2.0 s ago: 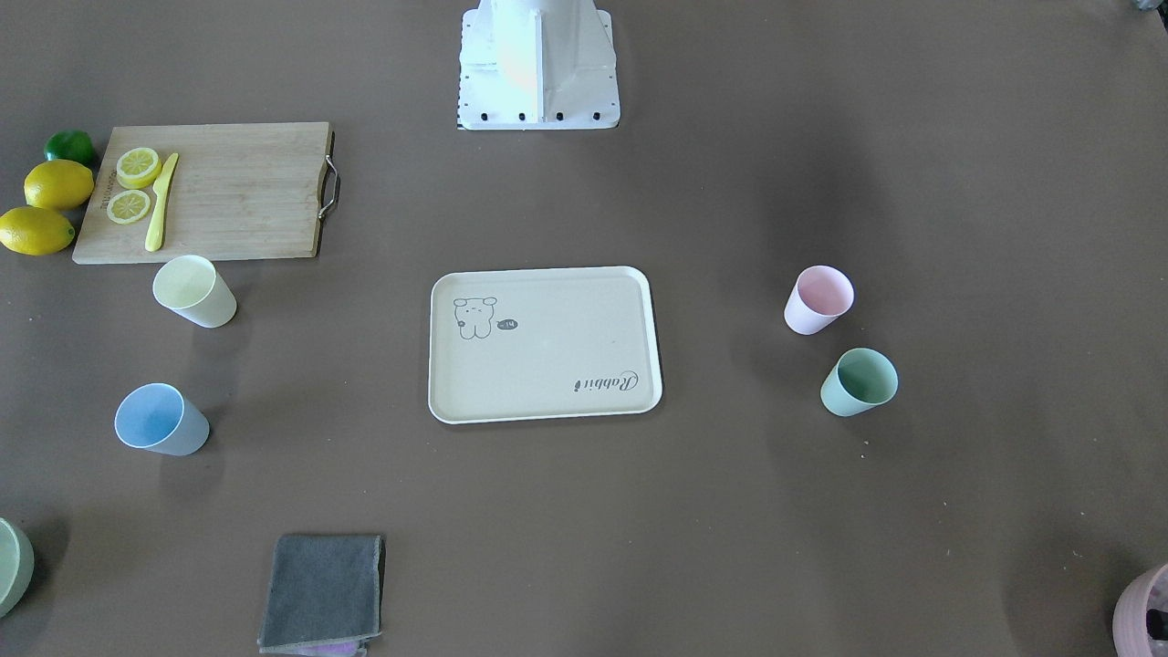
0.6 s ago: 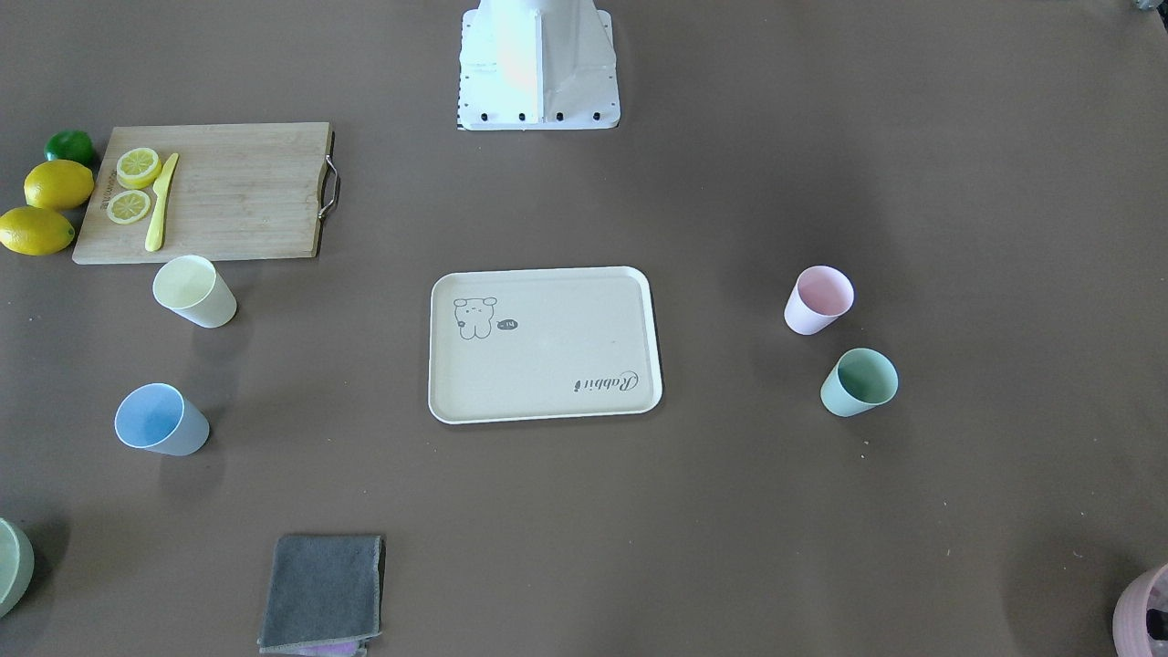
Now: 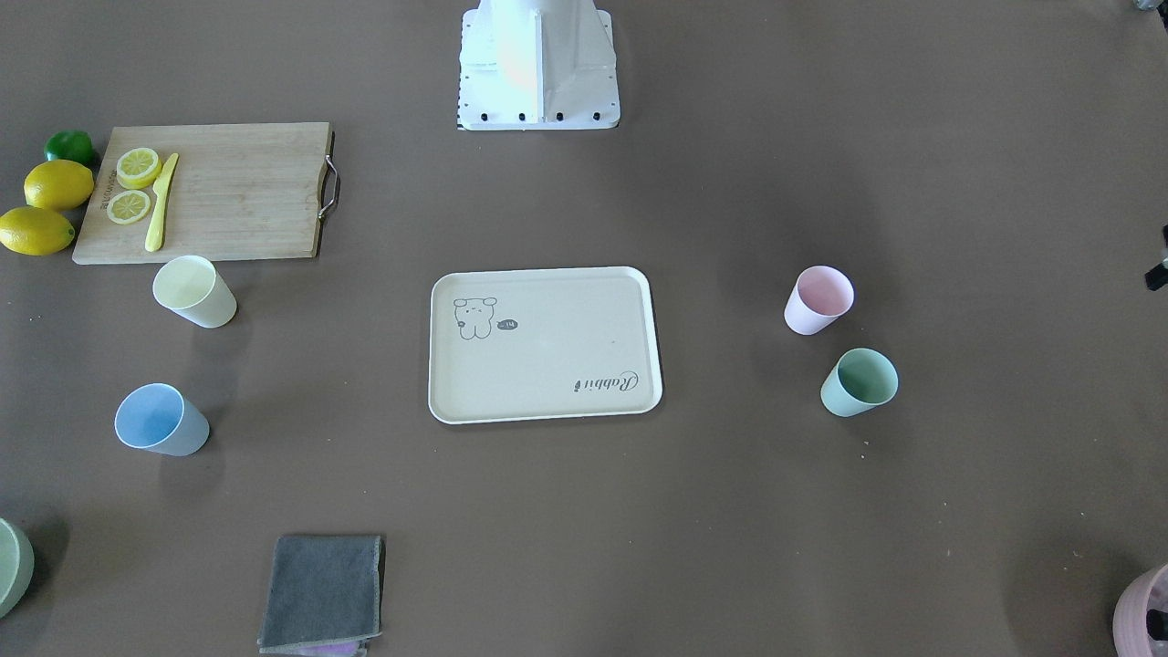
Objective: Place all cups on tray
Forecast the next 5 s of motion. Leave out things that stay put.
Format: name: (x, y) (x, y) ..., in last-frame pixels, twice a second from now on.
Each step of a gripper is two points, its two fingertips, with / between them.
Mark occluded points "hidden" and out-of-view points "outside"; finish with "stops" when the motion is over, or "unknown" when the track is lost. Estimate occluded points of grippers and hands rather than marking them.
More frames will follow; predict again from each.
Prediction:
green cup: (860, 381) (860, 381) (859, 381) (855, 381) (809, 377) (730, 369) (661, 363) (622, 362) stops
robot's left gripper: outside/(1147, 285) (1058, 345)/(987, 314) (960, 375)/(893, 355) (917, 397)/(866, 383) (851, 378)/(848, 377) (786, 380)/(784, 379) (679, 372)/(677, 371) (648, 370)/(646, 370) (677, 375)/(633, 366) (801, 371)/(726, 349) (851, 367)/(774, 341)
robot's right gripper: outside outside (11, 316)/outside (18, 316)/outside (19, 323)/outside (19, 324)/outside (19, 325)/outside (18, 326)/outside (27, 344)/outside (62, 397)/outside (128, 413)/(54, 414)

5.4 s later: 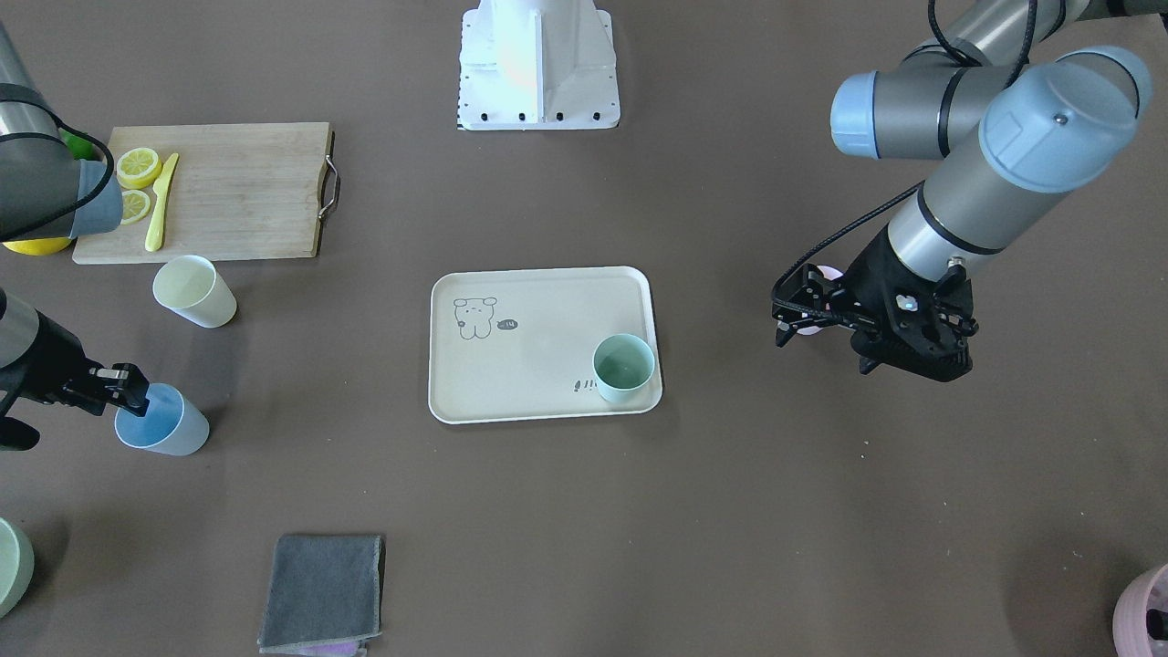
blue cup: (161, 420) (218, 415) (276, 410) (370, 387) (439, 371) (461, 369) stops
pink cup: (818, 299) (818, 299) (818, 299) (818, 299) (818, 299) (818, 299) (818, 299) (788, 292) (748, 283) (688, 275) (627, 275)
robot's left gripper: (860, 367)/(783, 342) (893, 361)/(816, 338) (932, 335)/(857, 318) (914, 320)/(844, 304) (896, 314)/(828, 298) (894, 312)/(826, 297) (888, 302)/(825, 288) (836, 296)/(815, 293) (796, 292)/(792, 291) (707, 271)/(704, 271) (650, 278)/(646, 277)
robot's right gripper: (145, 408)/(98, 407) (155, 407)/(150, 406) (236, 408)/(232, 407) (356, 381)/(353, 381) (432, 354)/(429, 353) (464, 360)/(426, 348) (447, 355)/(382, 335) (298, 324)/(224, 311) (176, 303)/(100, 298) (123, 280)/(53, 276) (119, 277)/(50, 273)

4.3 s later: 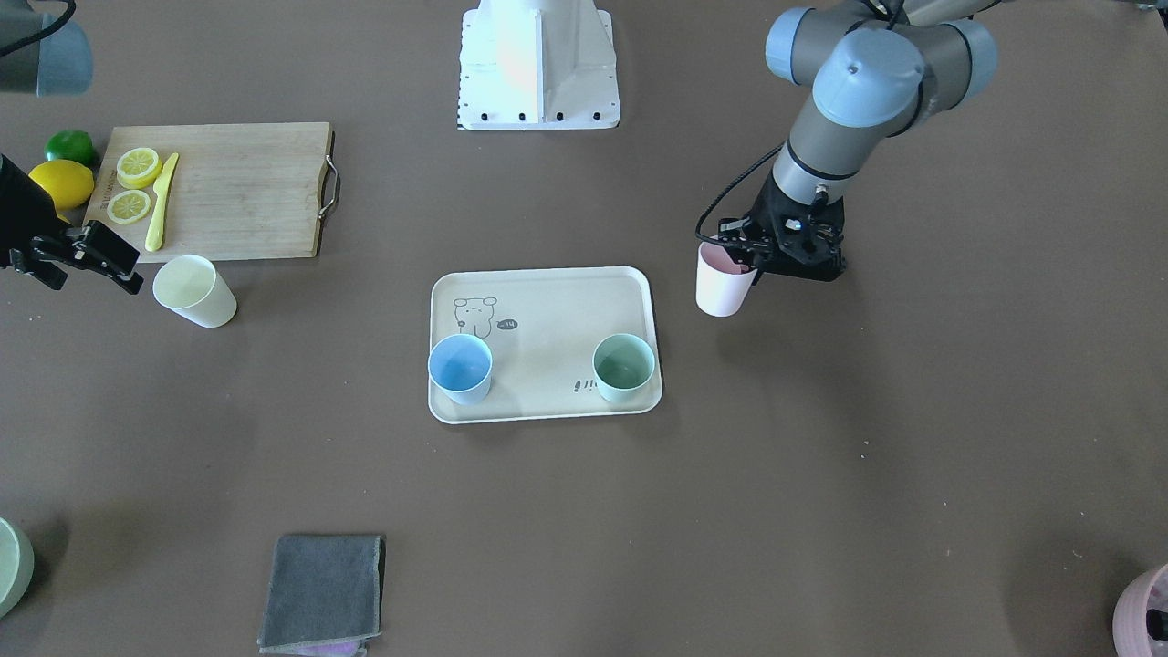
pink cup: (725, 277) (640, 273) (625, 280) (621, 289) stops
cream cup: (193, 290) (193, 290) (193, 290) (193, 290) (193, 290) (217, 292) (250, 296) (343, 292) (437, 289) (461, 292) (460, 294)
robot's left gripper: (752, 282)/(748, 282) (664, 273)/(661, 272) (646, 283)/(634, 281) (684, 280)/(625, 270) (742, 284)/(669, 266) (778, 283)/(703, 263) (830, 300)/(753, 277) (926, 334)/(848, 307) (990, 347)/(910, 318) (1005, 349)/(925, 320) (1132, 340)/(1042, 316)
robot's right gripper: (138, 288)/(66, 284) (118, 277)/(49, 273) (128, 276)/(59, 273) (150, 274)/(82, 271) (174, 277)/(112, 274) (173, 283)/(163, 282) (228, 291)/(225, 291) (356, 271)/(354, 270) (432, 277)/(429, 276) (455, 284)/(422, 278) (398, 298)/(327, 289)

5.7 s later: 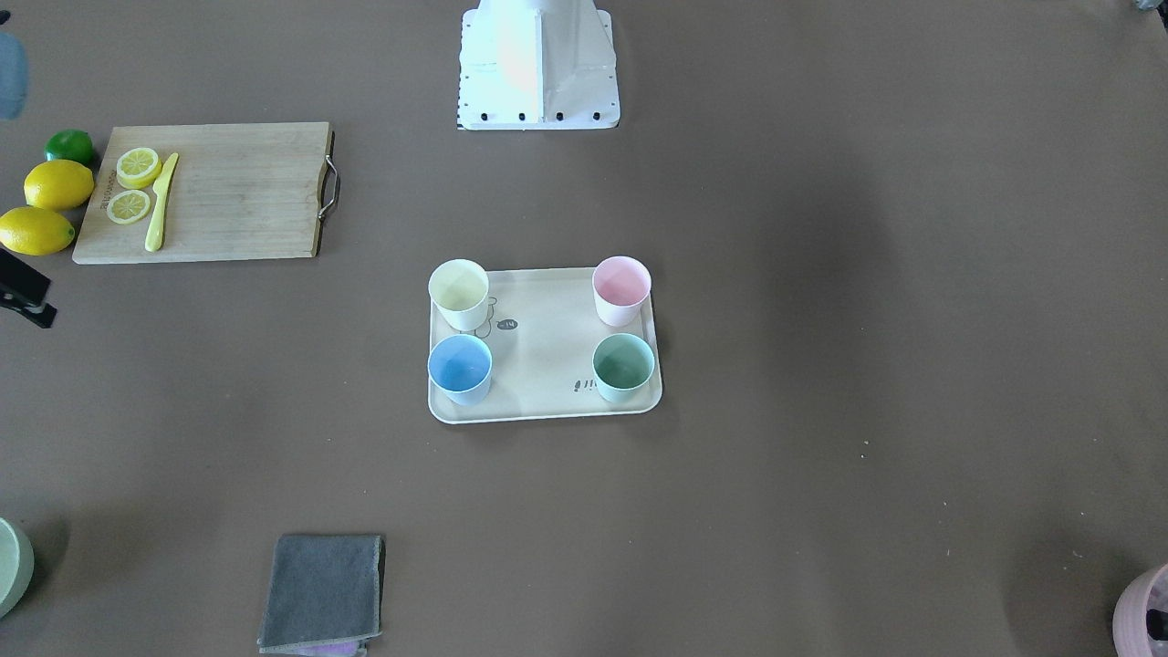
robot's right gripper: (52, 321)/outside outside outside outside outside outside outside stops

